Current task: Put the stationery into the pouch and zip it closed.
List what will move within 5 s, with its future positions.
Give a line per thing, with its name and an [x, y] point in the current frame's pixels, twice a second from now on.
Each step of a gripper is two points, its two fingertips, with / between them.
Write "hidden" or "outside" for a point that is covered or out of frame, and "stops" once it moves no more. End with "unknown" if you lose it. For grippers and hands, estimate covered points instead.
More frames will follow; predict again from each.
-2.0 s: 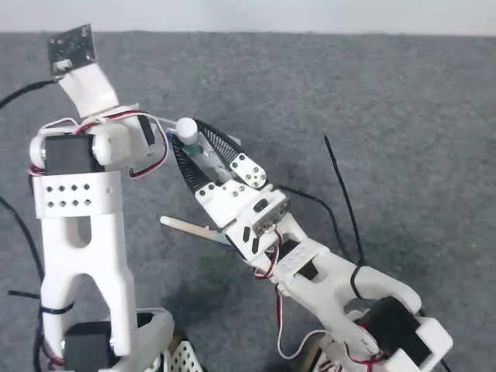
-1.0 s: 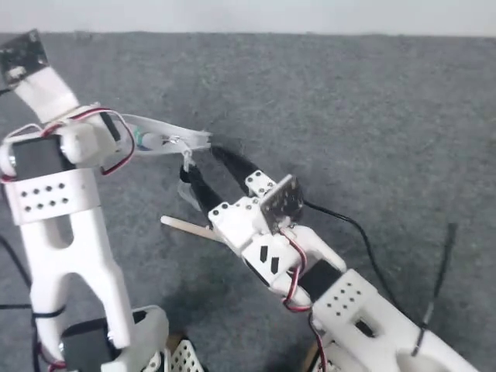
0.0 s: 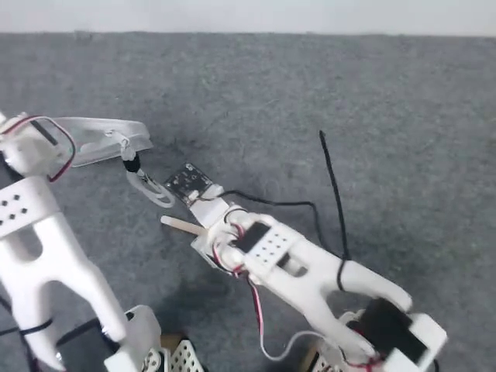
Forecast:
translucent mesh zipper pouch: [91, 141] [91, 141] [91, 141] [91, 141] [91, 141] [91, 141] [92, 141] [113, 141] [145, 142] [178, 143] [178, 143]
green and white glue stick: [81, 148] [81, 148] [81, 148] [81, 148] [81, 148] [81, 148] [82, 148] [102, 147] [133, 145] [164, 143] [164, 143]
peach and light blue highlighter: [211, 234] [219, 233] [226, 232] [255, 236] [253, 238] [250, 242] [247, 242] [249, 225] [252, 197] [256, 170] [230, 137]
blue pen: [89, 143] [89, 143] [89, 143] [89, 143] [89, 143] [89, 143] [90, 143] [111, 144] [144, 144] [177, 145] [177, 145]
left gripper: [47, 135]/[53, 137] [47, 135]/[53, 137] [47, 135]/[53, 137] [47, 135]/[52, 137] [47, 135]/[52, 137] [47, 135]/[52, 137] [48, 135]/[53, 137] [70, 134]/[76, 136] [106, 132]/[111, 134] [141, 130]/[146, 133] [141, 130]/[146, 133]
right gripper: [204, 239]/[222, 224] [212, 237]/[226, 225] [221, 235]/[229, 225] [245, 234]/[253, 226] [237, 229]/[246, 221] [231, 228]/[239, 220] [230, 227]/[239, 219] [234, 207]/[244, 201] [240, 177]/[252, 172] [245, 146]/[260, 143] [222, 117]/[240, 112]

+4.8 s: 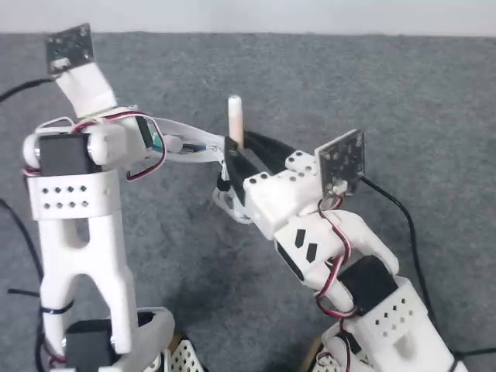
translucent mesh zipper pouch: [178, 143] [178, 143] [174, 140] [178, 149] [176, 151] [175, 155] [171, 149] [167, 145] stops
green and white glue stick: [164, 143] [164, 143] [161, 143] [160, 143] [156, 140] [153, 141] [152, 143] [150, 144] [148, 143] stops
peach and light blue highlighter: [237, 154] [220, 111] [195, 99] [186, 120] [184, 156] [177, 167] [167, 160] [162, 148] [160, 146] [159, 145] [157, 143]
blue pen: [177, 145] [177, 145] [172, 146] hidden [167, 149] [164, 151] [164, 149] [164, 140] [162, 140] [159, 140] [157, 140]
left gripper: [141, 130]/[146, 133] [141, 130]/[146, 133] [136, 129]/[142, 132] [138, 130]/[144, 132] [137, 130]/[142, 132] [136, 130]/[141, 133] [136, 130]/[141, 133] [131, 130]/[136, 133] [129, 130]/[135, 133] stops
right gripper: [226, 136]/[243, 131] [215, 88]/[236, 83] [184, 75]/[201, 71] [173, 104]/[189, 97] [171, 149]/[182, 139] [171, 170]/[181, 160] [167, 165]/[176, 156] [166, 168]/[193, 142] [175, 177]/[199, 154] [183, 185]/[206, 166] [192, 194]/[212, 177]

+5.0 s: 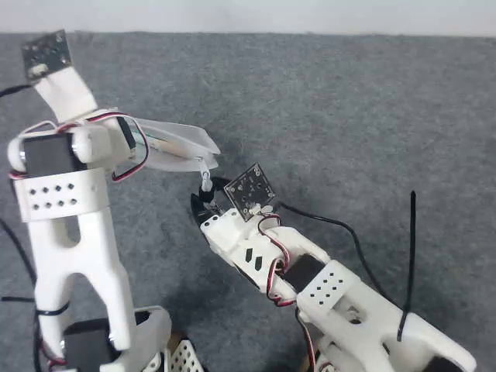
translucent mesh zipper pouch: [163, 145] [166, 145] [170, 145] [204, 155] [247, 168] [271, 168] [274, 166] [274, 166] [275, 166] [276, 162] [272, 158]
green and white glue stick: [146, 141] hidden hidden hidden [267, 159] [270, 156] [271, 155] [271, 155] [271, 154] [270, 152] [263, 148]
peach and light blue highlighter: [157, 143] [164, 146] [171, 149] [209, 158] [254, 168] [280, 165] [284, 163] [284, 163] [283, 163] [281, 158] [265, 152]
blue pen: [157, 140] hidden hidden hidden [253, 164] [258, 160] [260, 158] [260, 158] [260, 158] [260, 155] [254, 152]
left gripper: [126, 130]/[131, 133] [137, 127]/[142, 130] [148, 123]/[153, 127] [188, 129]/[192, 133] [234, 138]/[238, 142] [188, 136]/[233, 167] [175, 178]/[232, 226] [217, 192]/[254, 239] [234, 193]/[263, 236] [243, 190]/[259, 209] [245, 184]/[258, 200]
right gripper: [192, 194]/[212, 177] [200, 208]/[215, 195] [208, 223]/[217, 213] [216, 224]/[225, 215] [224, 223]/[235, 212] [241, 210]/[253, 199] [251, 202]/[266, 191] [251, 202]/[266, 191] [253, 204]/[268, 192] [255, 202]/[270, 190] [261, 196]/[278, 184]

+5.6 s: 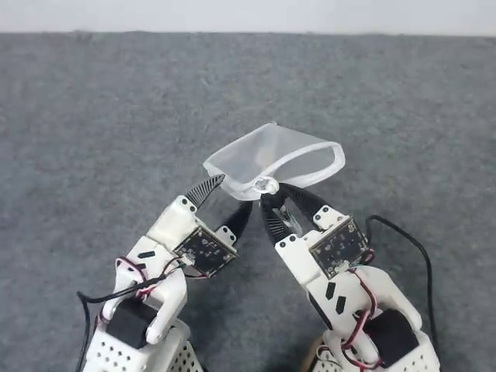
translucent mesh zipper pouch: [274, 160] [274, 162] [271, 160] [267, 155] [263, 153] [263, 153] [263, 154] [264, 154] [264, 155] [263, 155] [260, 159]
green and white glue stick: [264, 150] [264, 150] [263, 149] [259, 147] [254, 146] stops
peach and light blue highlighter: [267, 154] [267, 154] [265, 153] [261, 151] [257, 150] [257, 150] [257, 150] stops
blue pen: [255, 154] [255, 154] [254, 153] [250, 152] [246, 152] [246, 152] [245, 152] [245, 152] stops
left gripper: [226, 174]/[254, 196] [235, 177]/[260, 200] [245, 180]/[261, 201] [247, 182]/[257, 195] [247, 178]/[257, 191] [247, 177]/[256, 190] [248, 178]/[256, 191] [248, 179]/[256, 192] [248, 179]/[256, 192] [245, 178]/[258, 193] [234, 176]/[268, 198]
right gripper: [262, 196]/[279, 184] [259, 199]/[275, 187] [255, 200]/[271, 188] [264, 183]/[279, 174] [282, 148]/[292, 143] [301, 130]/[308, 127] [328, 119]/[336, 118] [356, 108]/[365, 109] [372, 102]/[381, 105] [359, 109]/[374, 113] [341, 117]/[360, 121]

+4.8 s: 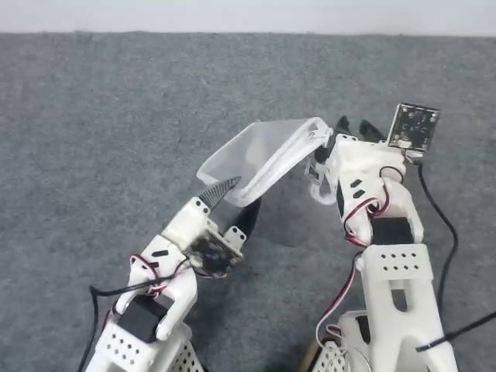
translucent mesh zipper pouch: [261, 157] [257, 161] [256, 162] [248, 166] [232, 176] [229, 191] [230, 203] [233, 214] stops
green and white glue stick: [252, 148] [250, 149] [250, 150] [242, 148] [233, 152] [232, 160] [234, 169] [237, 179] stops
peach and light blue highlighter: [254, 152] [252, 153] [252, 154] [244, 156] [234, 163] [232, 174] [236, 188] [241, 202] stops
blue pen: [243, 153] [241, 155] [240, 155] [232, 156] [221, 161] [217, 172] [218, 185] [220, 197] stops
left gripper: [241, 177]/[262, 195] [224, 174]/[278, 204] [193, 162]/[258, 181] [178, 153]/[244, 166] [176, 152]/[243, 164] [178, 153]/[243, 166] [179, 154]/[244, 166] [179, 154]/[245, 167] [179, 154]/[224, 161] [173, 155]/[185, 156] [162, 167]/[166, 168]
right gripper: [344, 116]/[363, 120] [338, 119]/[356, 122] [336, 119]/[354, 121] [330, 127]/[349, 128] [304, 160]/[324, 157] [293, 206]/[314, 199] [309, 220]/[331, 213] [331, 224]/[354, 219] [336, 221]/[358, 218] [336, 217]/[345, 217] [327, 232]/[333, 231]

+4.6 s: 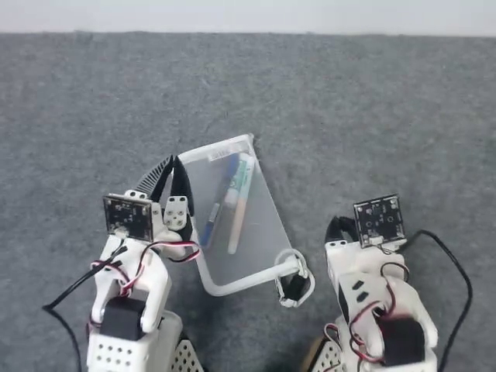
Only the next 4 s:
left gripper: [172, 155]/[177, 156] [159, 170]/[164, 171] [164, 194]/[170, 195] [164, 219]/[169, 220] stops
right gripper: [336, 216]/[342, 216] [325, 236]/[331, 235] [324, 238]/[330, 237] [325, 255]/[332, 254] stops

